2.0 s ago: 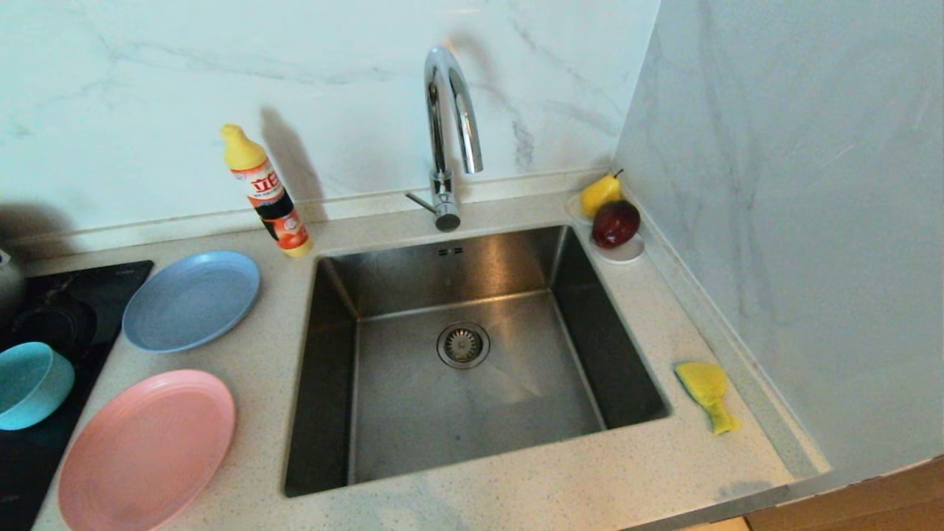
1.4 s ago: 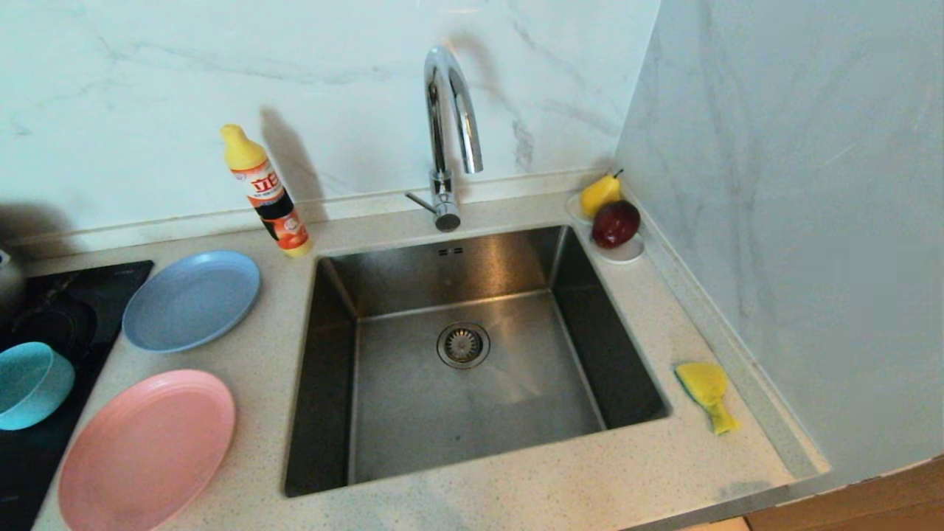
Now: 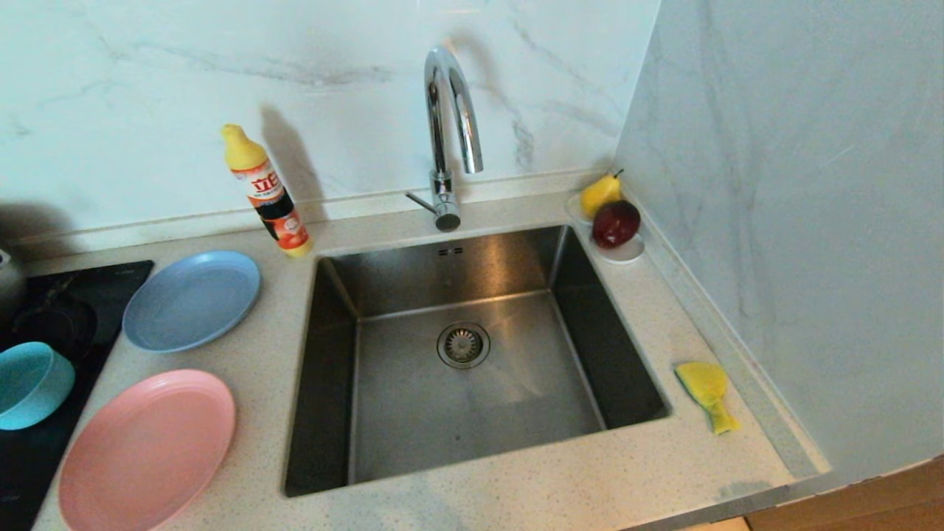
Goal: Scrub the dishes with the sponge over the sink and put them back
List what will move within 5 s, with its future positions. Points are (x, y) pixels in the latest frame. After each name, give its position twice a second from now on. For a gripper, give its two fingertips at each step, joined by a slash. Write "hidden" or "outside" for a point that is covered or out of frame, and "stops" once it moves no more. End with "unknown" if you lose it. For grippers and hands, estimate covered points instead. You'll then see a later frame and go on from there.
robot's left gripper: outside (146, 289)/(148, 288) (193, 306)/(241, 293) (191, 294)/(256, 273) (215, 288)/(280, 265) (236, 270)/(297, 247) (242, 249)/(302, 227) (246, 235)/(305, 217) (254, 234)/(313, 220) (258, 231)/(317, 218) (260, 227)/(318, 214)

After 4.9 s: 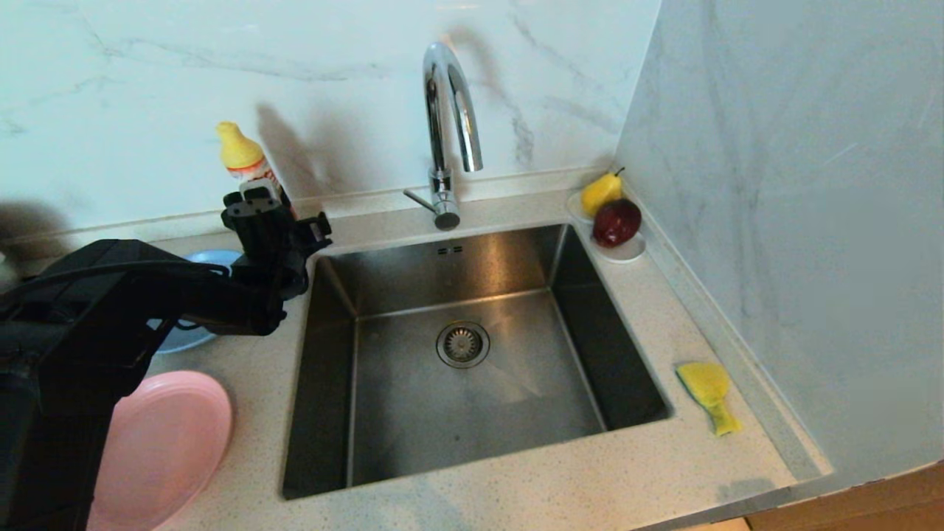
dish soap bottle with yellow cap: (267, 193) (267, 193) (269, 191) (274, 189) (263, 175) (227, 133) (177, 75) (133, 25) (139, 4) (202, 8) (278, 8)
robot's left gripper: (259, 228)/(317, 214) (262, 223)/(319, 210) (263, 221)/(320, 208) (279, 216)/(307, 210) (271, 208)/(299, 201) (243, 178)/(273, 170) (188, 126)/(229, 117) (120, 39)/(181, 41) outside outside/(268, 15) outside/(328, 13)

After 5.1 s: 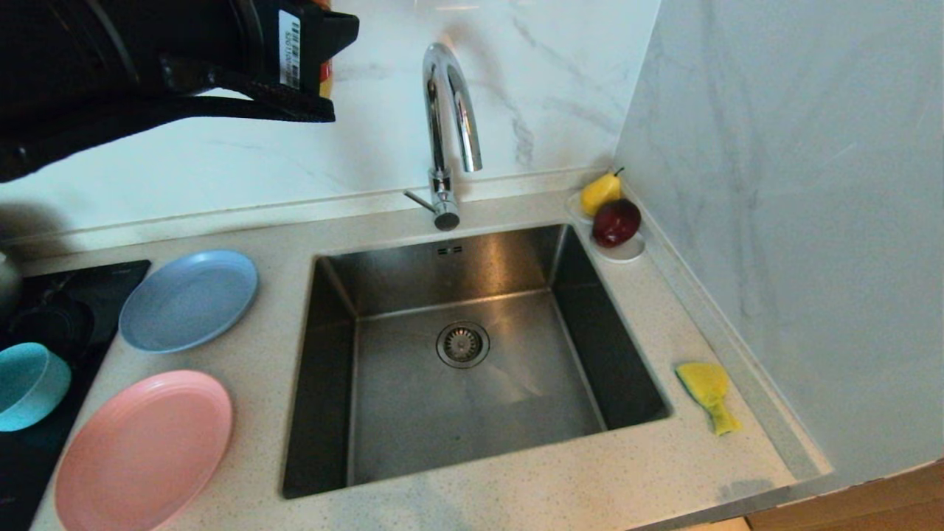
dish soap bottle with yellow cap: (299, 7) (389, 11) (497, 35) (577, 68) (659, 117) (659, 219) (656, 277) (652, 314) (646, 341) (639, 363) (641, 375)
robot's left gripper: outside/(345, 19) outside/(437, 26) (471, 30)/(526, 67) (516, 90)/(563, 127) (556, 165)/(594, 202) (563, 241)/(592, 278) (568, 287)/(591, 324) (567, 314)/(584, 352) (572, 334)/(584, 372) (568, 341)/(576, 378) (574, 344)/(579, 379)

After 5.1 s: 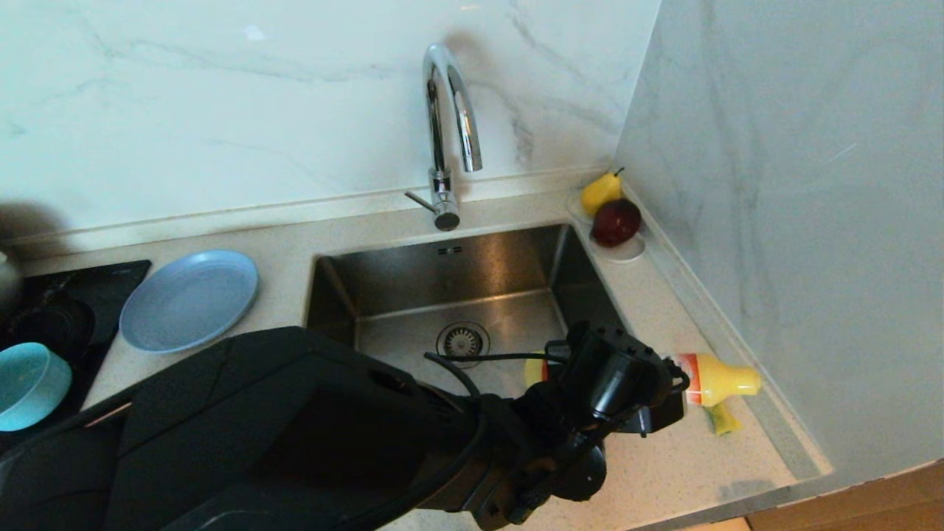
dish soap bottle with yellow cap: (642, 376) (639, 380) (628, 386) (629, 383) (630, 379) (633, 374) (631, 378) (634, 360) stops
robot's left gripper: (575, 344)/(579, 379) (576, 344)/(578, 378) (566, 351)/(567, 384) (564, 344)/(564, 376) (571, 342)/(568, 373) (576, 335)/(571, 366) (576, 337)/(570, 368) (575, 329)/(569, 359) (581, 319)/(576, 348) (576, 321)/(570, 350) (578, 311)/(574, 340)

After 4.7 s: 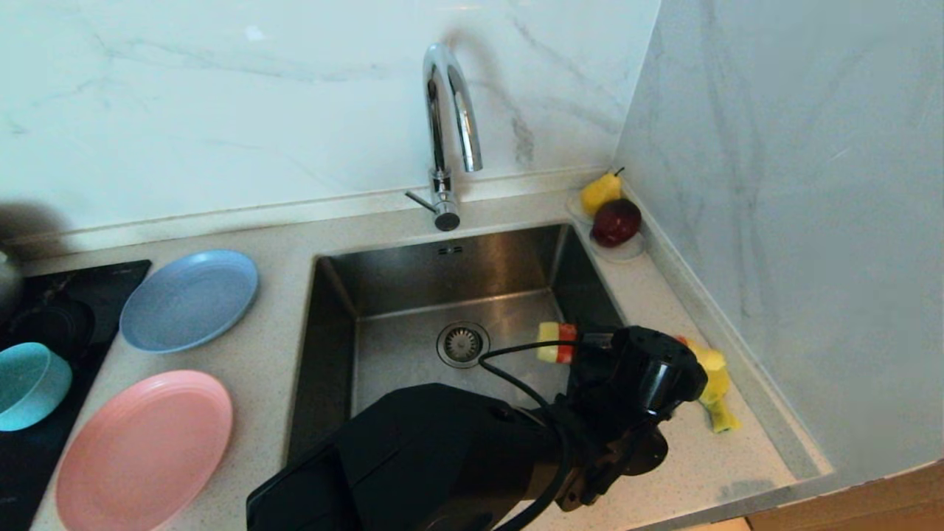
dish soap bottle with yellow cap: (633, 354) (631, 356) (627, 358) (625, 355) (621, 356) (619, 360) (621, 360) (623, 361) (625, 355) (628, 340) (626, 305)
robot's left gripper: (578, 316)/(573, 344) (576, 317)/(571, 345) (573, 320)/(567, 348) (571, 313)/(566, 342) (568, 317)/(562, 345) (566, 322)/(560, 350) (569, 321)/(563, 349) (573, 322)/(567, 349) (574, 317)/(568, 345) (572, 308)/(570, 335) (567, 280)/(570, 307)

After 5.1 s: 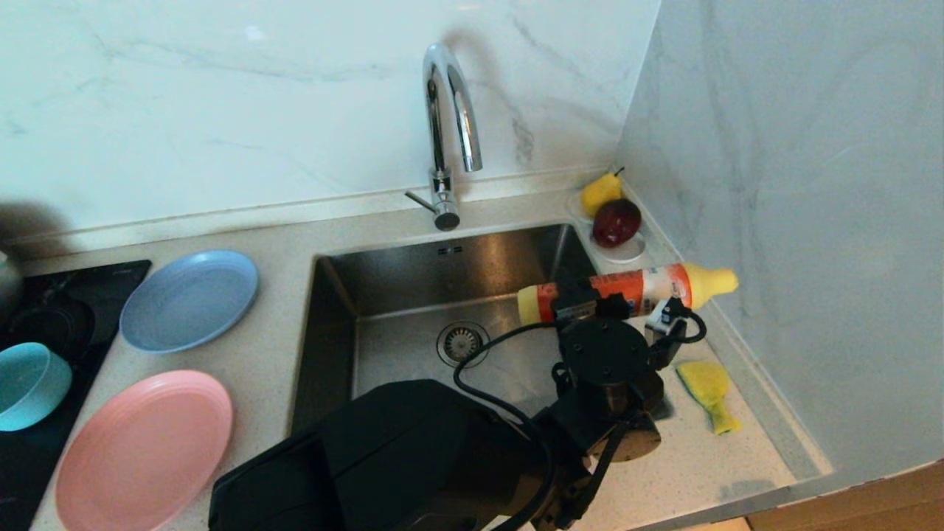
dish soap bottle with yellow cap: (625, 294) (627, 231) (635, 155) (632, 115) (623, 85) (615, 62) hidden hidden hidden (250, 6) (82, 20)
robot's left gripper: (559, 270)/(564, 296) (545, 221)/(558, 248) (539, 157)/(559, 187) (526, 133)/(552, 162) (518, 117)/(547, 146) (507, 97)/(542, 126) (536, 71)/(579, 100) (554, 20)/(608, 52) outside outside (54, 18)/(114, 12)

